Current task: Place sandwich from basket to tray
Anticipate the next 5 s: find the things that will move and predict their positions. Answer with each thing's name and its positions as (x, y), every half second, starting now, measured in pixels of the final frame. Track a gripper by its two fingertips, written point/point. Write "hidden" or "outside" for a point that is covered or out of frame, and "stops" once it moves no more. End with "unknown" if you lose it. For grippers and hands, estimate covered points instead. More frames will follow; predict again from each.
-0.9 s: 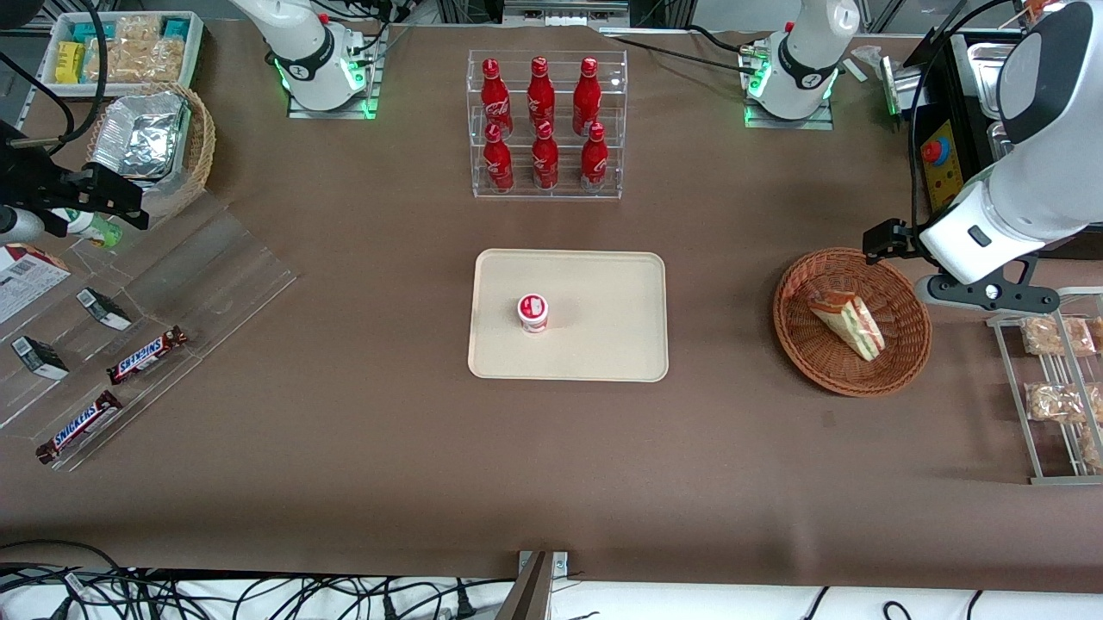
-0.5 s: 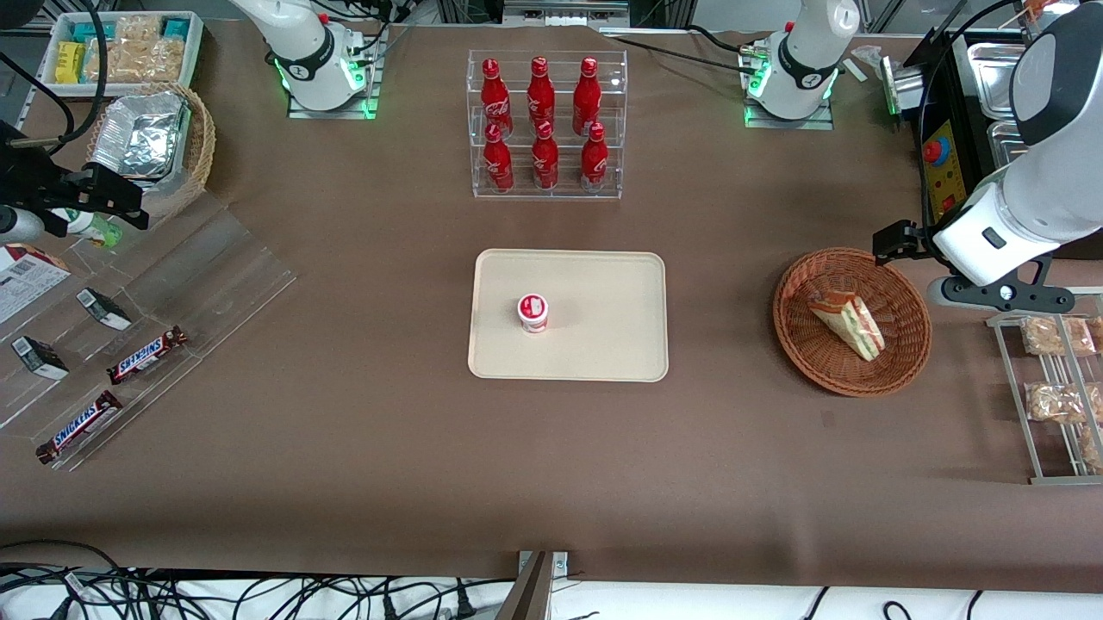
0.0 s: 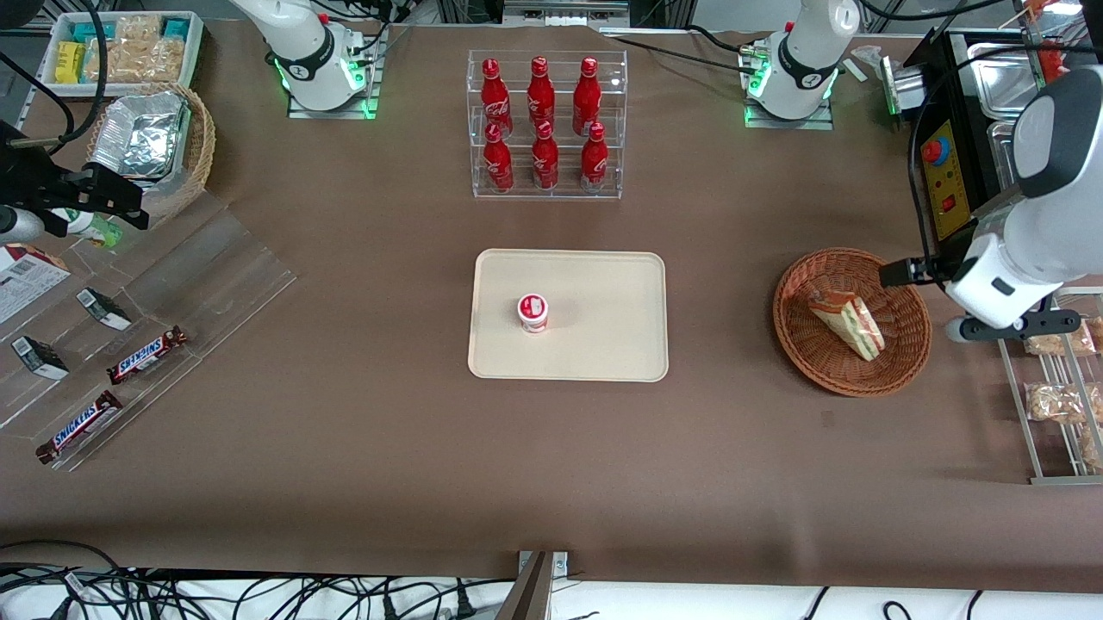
triangular sandwich: (850, 324) (850, 324) (850, 324) (850, 324) (850, 324) (850, 324) (851, 325) (853, 327) (847, 314) (781, 300) (703, 292)
gripper: (886, 280)/(949, 274) (862, 326)/(911, 299) (840, 331)/(879, 301) (839, 323)/(877, 293) (834, 323)/(869, 291) (835, 320)/(864, 292) (840, 315)/(855, 301) (842, 316)/(857, 303) (845, 296)/(864, 285) (774, 277)/(796, 271) (699, 259)/(720, 258)

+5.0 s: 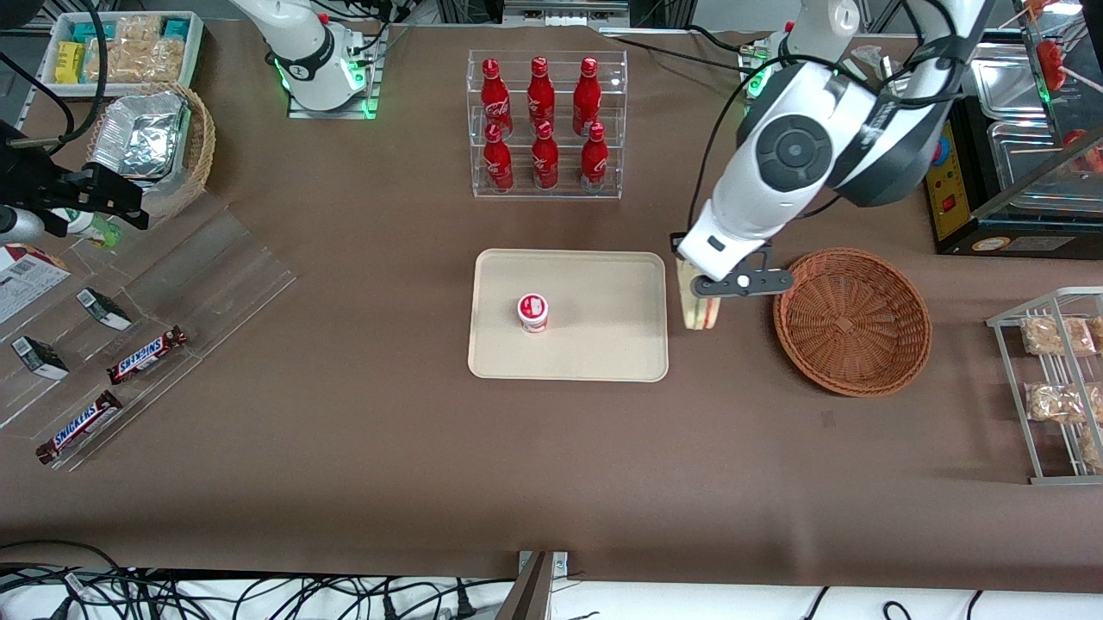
triangular sandwich: (698, 291) (650, 294) (630, 305) (624, 310) stops
gripper: (694, 259)/(716, 258) (641, 264)/(662, 263) (618, 278)/(638, 276) (614, 284)/(633, 282) (609, 286)/(628, 284) (609, 290)/(628, 287) (607, 288)/(626, 285) (609, 292)/(628, 289) (598, 292)/(639, 285) (599, 296)/(646, 286) (616, 303)/(666, 287)

